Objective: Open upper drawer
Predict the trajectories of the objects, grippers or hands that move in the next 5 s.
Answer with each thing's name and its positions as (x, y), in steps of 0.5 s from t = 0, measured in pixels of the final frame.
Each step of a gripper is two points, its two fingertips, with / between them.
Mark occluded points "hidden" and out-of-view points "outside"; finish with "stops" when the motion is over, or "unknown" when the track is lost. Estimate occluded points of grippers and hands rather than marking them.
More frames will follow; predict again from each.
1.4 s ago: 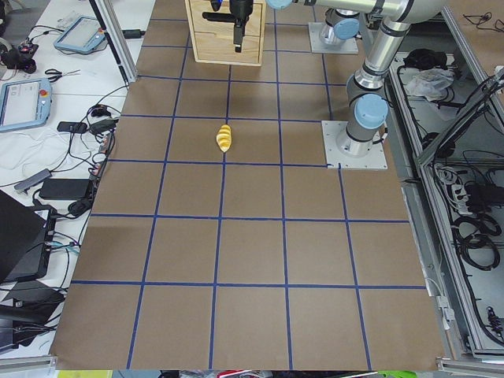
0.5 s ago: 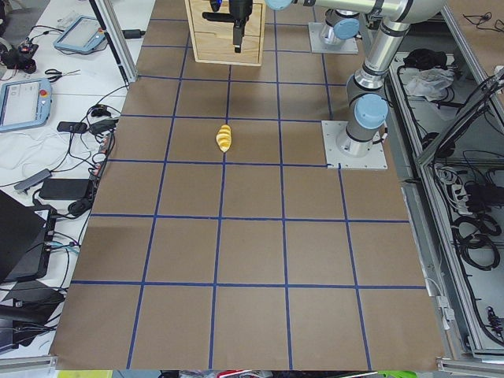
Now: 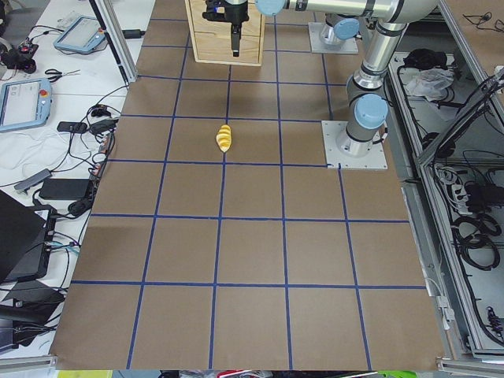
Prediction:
robot's left gripper: (236, 57)/(238, 42) (236, 56)/(237, 41) (233, 54)/(234, 38) (226, 45)/(223, 25) (225, 39)/(222, 19) (224, 41)/(222, 22) (227, 40)/(225, 21) stops

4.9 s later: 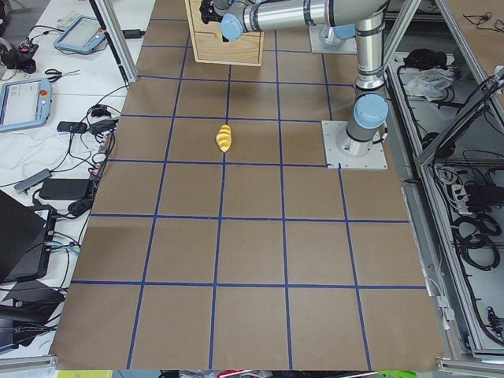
wooden drawer with black handle: (225, 2) (225, 5) (225, 8) (224, 11) (224, 17) (224, 21) (223, 24) (223, 26) stops
robot's left gripper: (227, 42)/(227, 24) (224, 46)/(225, 28) (220, 48)/(222, 31) (217, 54)/(219, 36) (218, 61)/(220, 43) (215, 63)/(217, 45) (215, 65)/(216, 47) (215, 70)/(216, 52) (217, 72)/(217, 54) (221, 67)/(221, 49) (230, 67)/(232, 51)

